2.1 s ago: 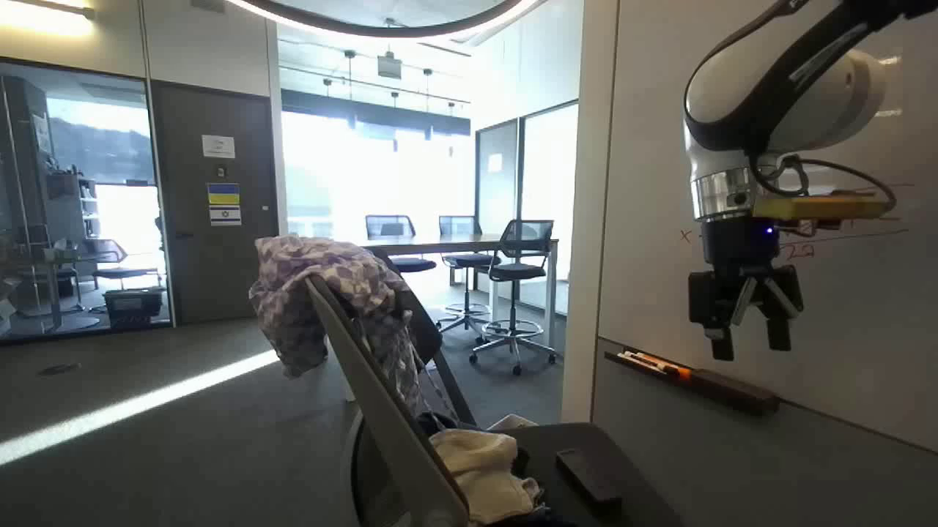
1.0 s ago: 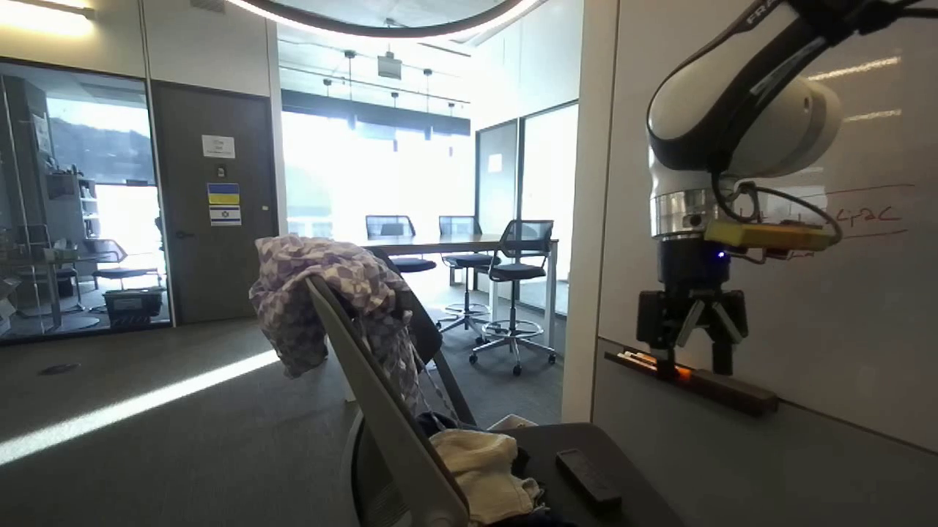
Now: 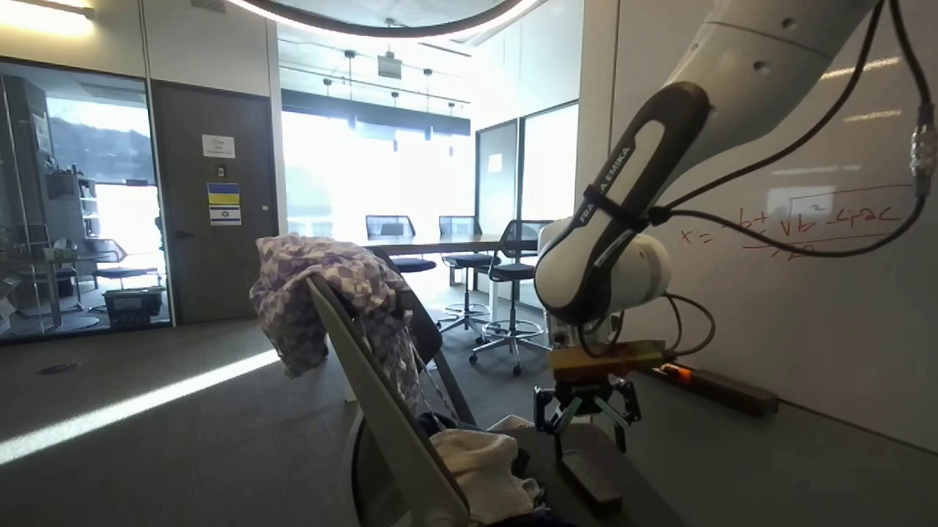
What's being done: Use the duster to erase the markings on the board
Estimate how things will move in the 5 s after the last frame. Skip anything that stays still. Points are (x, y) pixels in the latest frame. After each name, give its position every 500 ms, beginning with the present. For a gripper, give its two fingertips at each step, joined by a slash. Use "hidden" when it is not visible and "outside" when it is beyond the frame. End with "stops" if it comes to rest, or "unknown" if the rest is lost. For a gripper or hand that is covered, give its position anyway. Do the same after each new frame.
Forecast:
black board duster: (588, 479) (588, 479) (588, 479) (588, 479) (585, 486) (585, 485) (585, 485) (594, 478) (604, 471) (688, 415) (777, 335)
gripper: (619, 449)/(562, 456) (615, 469)/(565, 483) (611, 480)/(566, 496) (595, 477)/(565, 493) (585, 485)/(550, 507) (596, 483)/(564, 505) (598, 479)/(568, 501) (590, 486)/(570, 501) (599, 476)/(582, 489) (687, 409)/(668, 425) (776, 328)/(749, 351)

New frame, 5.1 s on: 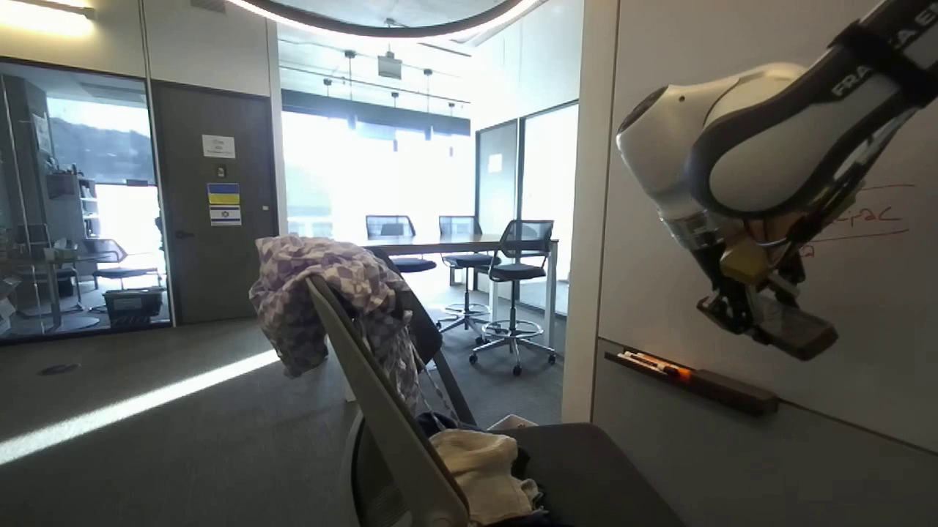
black board duster: (788, 325) (833, 253) (851, 235) (867, 234) (877, 230) (874, 216) (841, 244) (823, 274) (827, 274) (838, 255) (865, 218)
gripper: (790, 314)/(761, 339) (832, 224)/(799, 257) (843, 204)/(822, 241) (836, 197)/(822, 230) (841, 198)/(826, 231) (848, 178)/(829, 211) (794, 220)/(782, 252) (815, 241)/(802, 272) (839, 235)/(820, 263) (853, 212)/(830, 240) (857, 183)/(835, 215)

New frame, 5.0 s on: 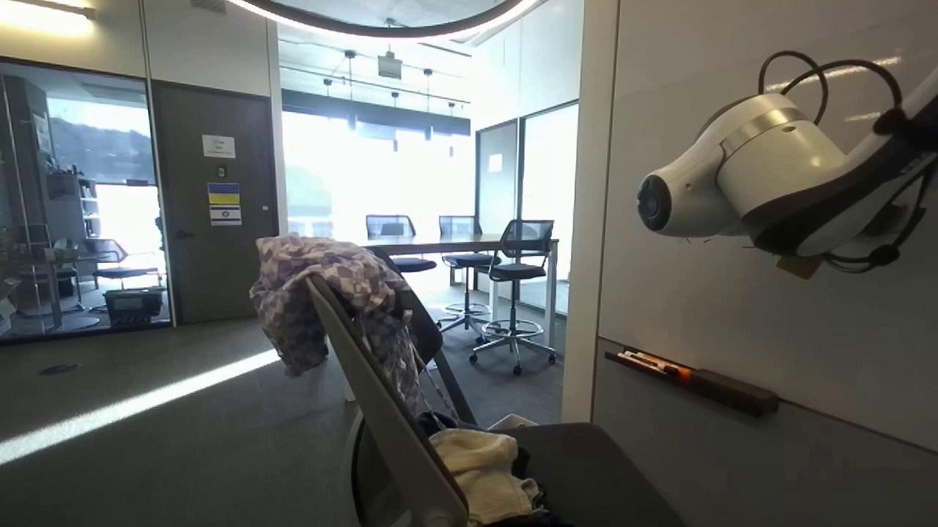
black board duster: (865, 218) (844, 239) (819, 240) (793, 239) (776, 231) (765, 227) (751, 253) (759, 249) (781, 245) (775, 270) (753, 273)
gripper: (857, 183)/(835, 215) (836, 199)/(816, 229) (778, 237)/(760, 264) (765, 236)/(746, 261) (773, 199)/(752, 224) (759, 202)/(741, 227) (745, 238)/(728, 261) (758, 221)/(739, 244) (791, 220)/(769, 244) (783, 259)/(763, 282) (736, 241)/(715, 263)

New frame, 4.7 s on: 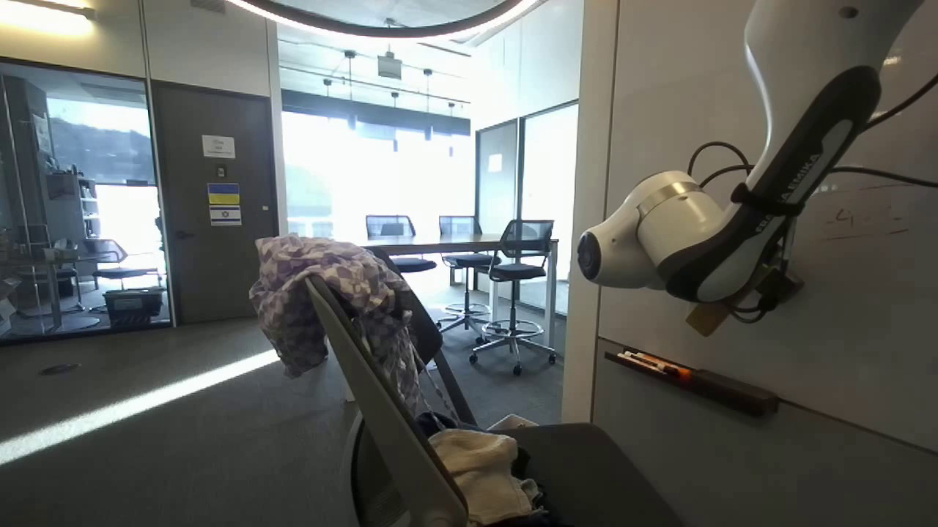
black board duster: (772, 278) (743, 270) (713, 263) (696, 262) (688, 261) (692, 261) (684, 268) (667, 292) (664, 328) (690, 344) (665, 353)
gripper: (771, 256)/(750, 279) (719, 237)/(699, 258) (710, 242)/(695, 261) (702, 246)/(688, 264) (696, 245)/(681, 264) (702, 245)/(688, 264) (704, 250)/(690, 270) (663, 274)/(647, 293) (672, 324)/(655, 343) (700, 332)/(684, 354) (667, 340)/(658, 362)

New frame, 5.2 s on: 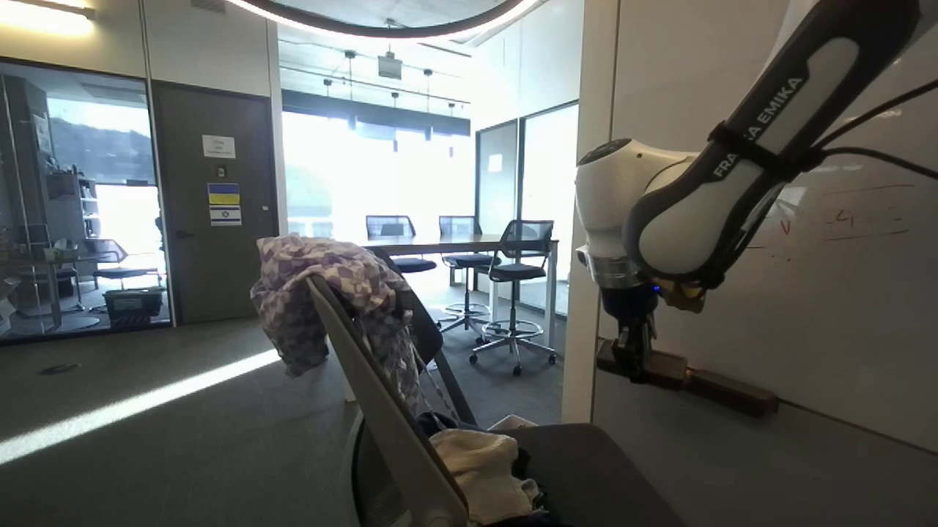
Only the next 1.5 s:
black board duster: (642, 363) (608, 425) (589, 479) (585, 480)
gripper: (645, 357)/(639, 379) (609, 417)/(610, 439) (591, 445)/(594, 471) (604, 428)/(611, 456)

